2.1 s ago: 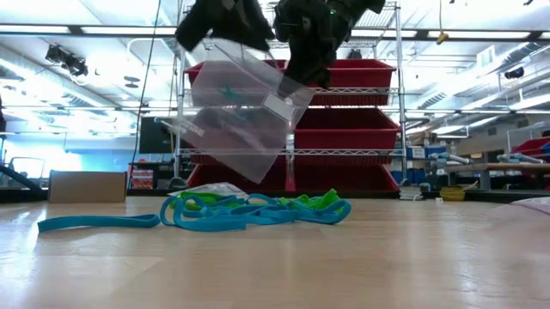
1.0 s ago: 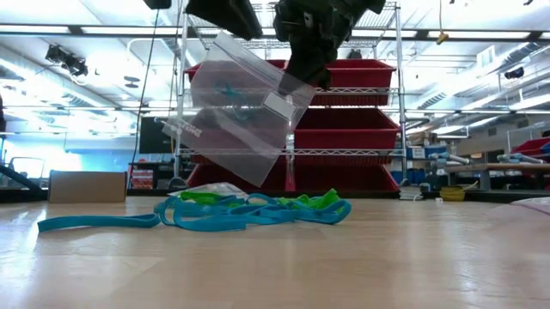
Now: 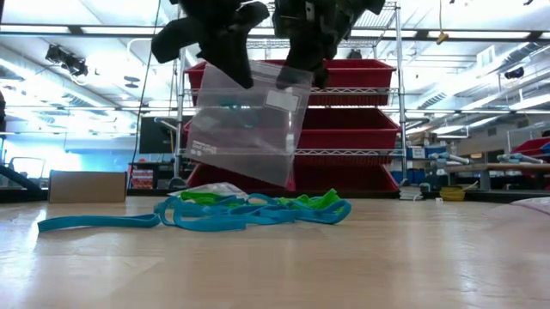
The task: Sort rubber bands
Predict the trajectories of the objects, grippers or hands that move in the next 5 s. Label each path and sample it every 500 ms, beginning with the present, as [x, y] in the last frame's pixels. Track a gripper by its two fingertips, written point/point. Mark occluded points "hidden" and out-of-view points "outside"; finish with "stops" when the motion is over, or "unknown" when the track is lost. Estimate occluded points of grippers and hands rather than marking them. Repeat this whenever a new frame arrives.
clear zipper bag: [250, 121] [236, 114] [242, 100] [233, 113] [241, 91] [239, 89] [238, 87] [237, 85] [239, 74] [238, 64] [235, 69]
blue rubber band: [239, 112] [230, 102] [237, 111] [227, 119] [234, 112] [236, 114] [238, 116] [241, 118] [246, 107] [235, 96] [225, 97]
robot's left gripper: [250, 87]/[249, 87] [244, 70]/[244, 70] [238, 60]/[238, 60] [231, 68]/[231, 68] [240, 47]/[240, 47] [254, 12]/[254, 12] [244, 30]/[244, 30] [232, 42]/[232, 42] [236, 27]/[236, 27] [246, 30]/[246, 30] [245, 32]/[245, 32]
robot's right gripper: [279, 87]/[279, 87] [290, 90]/[289, 93] [272, 40]/[270, 46] outside [290, 8]/[285, 13] outside outside outside/[255, 8] [261, 14]/[254, 22] [282, 32]/[273, 39] [288, 41]/[283, 44]

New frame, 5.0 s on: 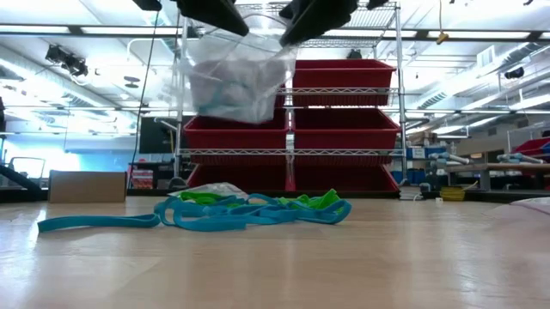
clear zipper bag: [235, 69] [245, 84] [254, 96] [274, 103] [293, 110] [299, 110] stops
blue rubber band: [225, 97] [244, 119] [260, 137] [282, 146] [304, 155] [310, 158] stops
blue rubber band: [206, 206] [206, 206] [206, 206] [206, 206] [206, 206] [206, 206] [189, 180] [165, 145] [166, 153] [166, 160] [162, 165]
blue rubber band: [182, 208] [182, 208] [182, 208] [182, 208] [182, 208] [184, 208] [182, 194] [173, 173] [168, 177] [163, 181] [150, 194]
robot's left gripper: [245, 32]/[245, 32] [247, 32]/[245, 32] [250, 16]/[236, 13] [193, 23]/[177, 10] [177, 118]/[158, 108] [167, 202]/[144, 206] [171, 214]/[170, 215] [159, 116]/[158, 116] [144, 166]/[140, 166] [145, 165]/[139, 164] [148, 163]/[137, 162]
robot's right gripper: [288, 41]/[283, 44] [287, 52]/[287, 52] [293, 66]/[293, 66] [312, 76]/[312, 76] [332, 75]/[332, 75] stops

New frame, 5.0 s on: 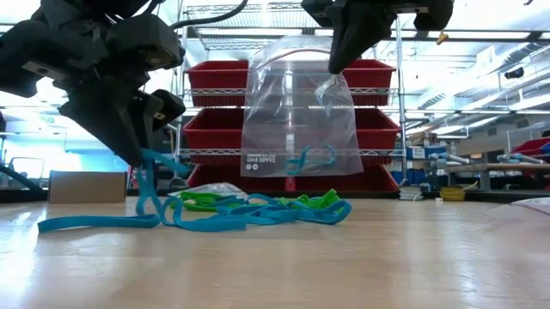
blue rubber band: [162, 165] [160, 152] [170, 147] [181, 143] [167, 163] [149, 185] [141, 189] [133, 194] [183, 182] [236, 37] [263, 25]
blue rubber band: [150, 194] [148, 192] [156, 188] [164, 184] [147, 195] [126, 206] [123, 207] [119, 208] [124, 207] stops
robot's left gripper: [148, 163]/[137, 162] [143, 158]/[140, 158] [149, 151]/[147, 150] [169, 143]/[160, 140] [174, 134]/[164, 130] [176, 133]/[161, 128] [144, 188]/[127, 186] [131, 212]/[118, 212] [160, 189]/[160, 189] [240, 22]/[240, 22] [260, 29]/[260, 29]

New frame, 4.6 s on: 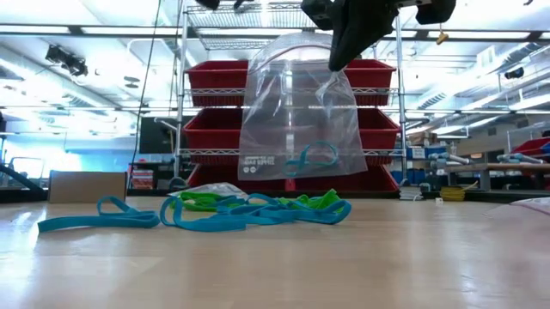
clear zipper bag: [300, 110] [299, 109] [302, 110] [305, 112] [307, 112] [303, 112] [308, 113] [304, 112] [309, 117] [315, 119] [316, 119]
blue rubber band: [311, 158] [310, 157] [314, 158] [318, 160] [321, 160] [315, 160] [322, 161] [317, 160] [324, 160] [329, 163] [329, 164]
blue rubber band: [247, 3] [267, 31] [274, 43] [278, 50] [280, 54] [288, 53] [297, 50] [297, 50] [314, 142] [322, 150] [324, 152]
blue rubber band: [125, 207] [125, 207] [125, 207] [125, 207] [125, 207] [125, 207] [125, 207] [125, 207] [125, 207] [125, 207] [137, 208]
robot's left gripper: outside [260, 38]/[260, 38] [273, 26]/[269, 24] [266, 31]/[261, 29] [255, 53]/[249, 53] [272, 59]/[268, 61] [275, 33]/[273, 33] [283, 29]/[279, 30] [290, 51]/[288, 55] [225, 65]/[216, 61] [127, 210]/[111, 211]
robot's right gripper: [333, 70]/[333, 70] [333, 69]/[333, 69] [333, 69]/[333, 69] [337, 72]/[337, 72] [336, 71]/[336, 71] [335, 71]/[335, 71] [337, 72]/[337, 72] [334, 70]/[334, 70] [334, 71]/[334, 71] [343, 77]/[343, 77] [342, 75]/[342, 75]

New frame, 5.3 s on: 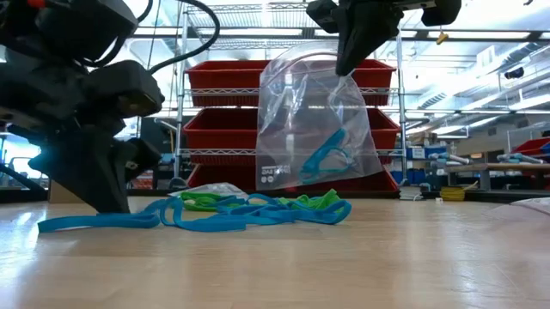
clear zipper bag: [315, 118] [316, 118] [311, 116] [305, 113] [305, 112] [307, 115] [307, 115] [306, 113] stops
blue rubber band: [327, 163] [327, 163] [323, 160] [316, 159] [315, 159] [318, 161] [318, 160] [316, 159] stops
blue rubber band: [323, 152] [324, 151] [321, 149] [315, 147] [314, 147] [317, 148] [317, 150] [315, 150] stops
blue rubber band: [148, 209] [191, 133] [244, 30] [274, 35] [281, 56] [293, 119] [297, 151] [295, 155] stops
robot's left gripper: [115, 218]/[112, 218] [179, 121]/[178, 121] [238, 5]/[238, 5] [269, 18]/[269, 18] [279, 37]/[278, 38] [264, 47]/[256, 45] [191, 121]/[168, 112] [173, 160]/[145, 148] [177, 197]/[161, 190] [177, 154]/[176, 154] [159, 157]/[150, 151]
robot's right gripper: [341, 74]/[341, 74] [340, 74]/[340, 74] [337, 71]/[337, 71] [333, 69]/[333, 69] [333, 69]/[333, 69] [334, 69]/[334, 69] [334, 69]/[334, 69] stops

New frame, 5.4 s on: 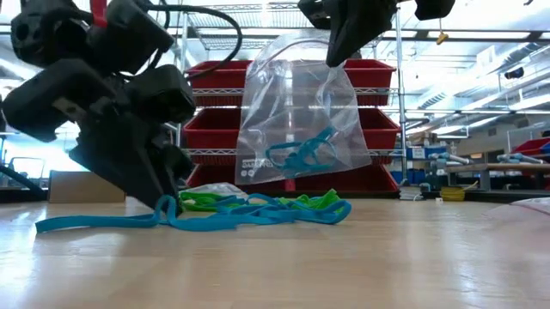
blue rubber band: [309, 157] [317, 156] [320, 157] [322, 156] [322, 156] [322, 156] [321, 156] [318, 156] [317, 155] [312, 154] [319, 155]
blue rubber band: [194, 216] [187, 217] [186, 217] [189, 218] [191, 221] [192, 221] [197, 181] [246, 41] [275, 17] [268, 53] [264, 132]
robot's left gripper: [174, 212]/[156, 205] [163, 214]/[143, 199] [177, 206]/[164, 195] [155, 178]/[141, 166] [169, 206]/[156, 197] [167, 223]/[159, 220] [191, 154]/[190, 154] [251, 23]/[251, 23] [280, 11]/[280, 11] [275, 46]/[274, 46] [254, 16]/[251, 6]

